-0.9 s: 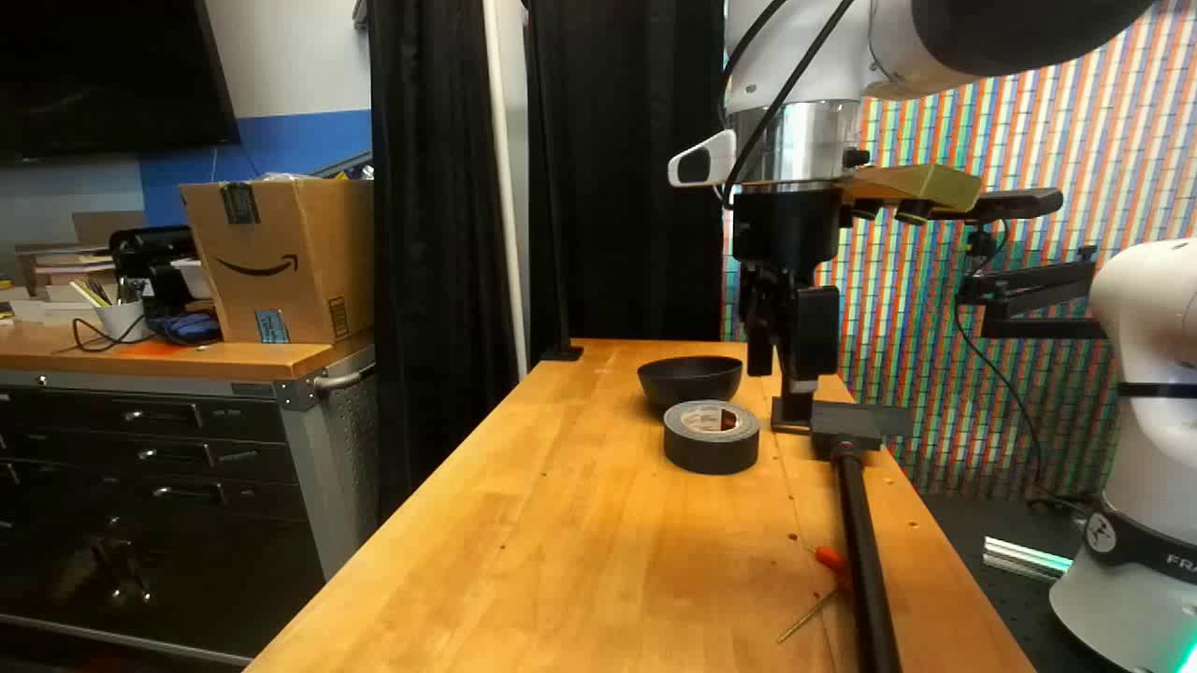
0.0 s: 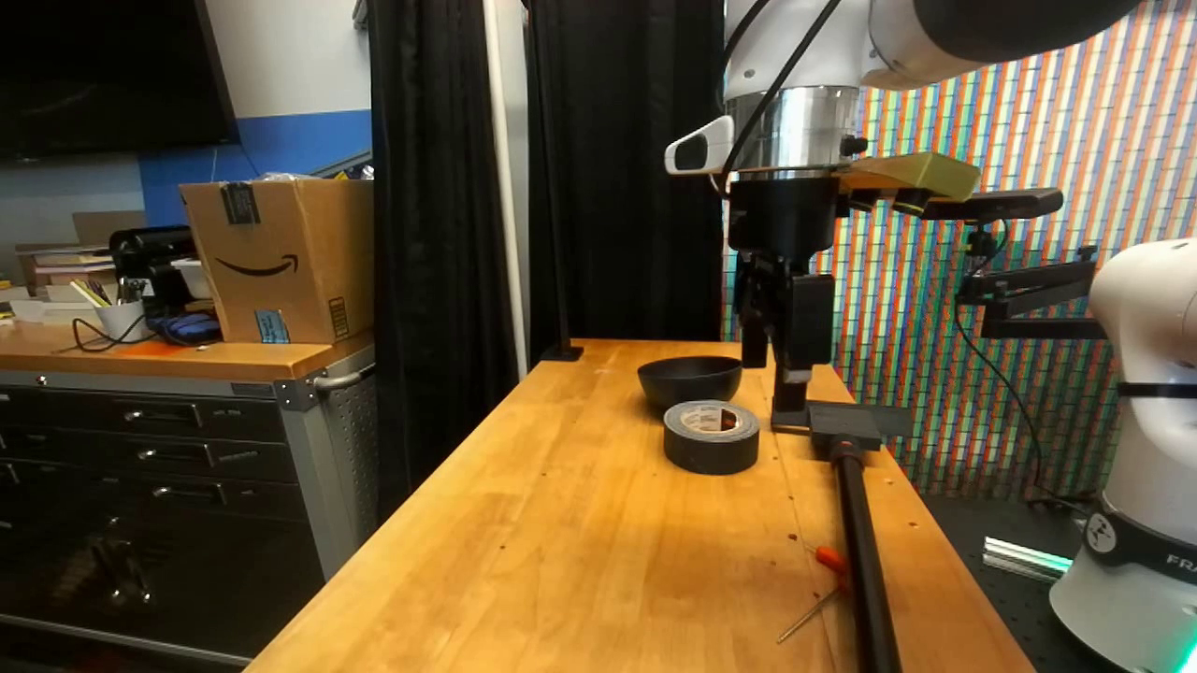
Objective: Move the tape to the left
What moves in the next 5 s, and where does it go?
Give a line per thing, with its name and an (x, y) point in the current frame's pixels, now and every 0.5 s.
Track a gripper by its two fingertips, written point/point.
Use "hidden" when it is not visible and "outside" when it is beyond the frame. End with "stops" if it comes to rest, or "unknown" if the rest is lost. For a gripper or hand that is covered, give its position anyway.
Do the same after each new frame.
gripper: (752, 366)/(786, 407) (753, 368)/(787, 408) (744, 350)/(766, 381) (733, 324)/(748, 341) (727, 348)/(741, 369) (727, 370)/(742, 394) (727, 396)/(744, 422) (725, 417)/(746, 444) (718, 415)/(746, 435) (718, 421)/(749, 441) (724, 436)/(755, 456)

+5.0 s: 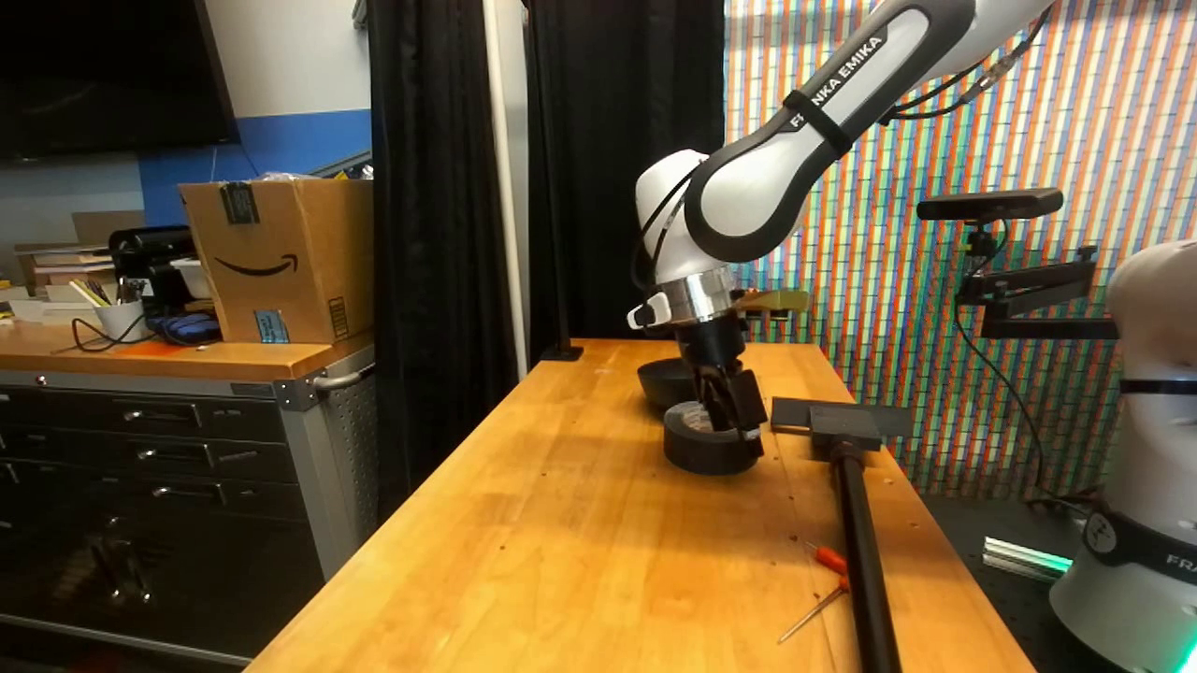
roll of black tape: (711, 437) (712, 439) (720, 445) (715, 459) (714, 495) (736, 551) (755, 598) (757, 604) stops
gripper: (724, 436)/(755, 456) (725, 442)/(752, 461) (731, 451)/(741, 458) (727, 464)/(739, 473) (731, 499)/(747, 513) (760, 554)/(786, 572) (794, 609)/(832, 631) (793, 609)/(831, 630) (793, 609)/(832, 630) (789, 603)/(838, 631) (769, 582)/(847, 626)

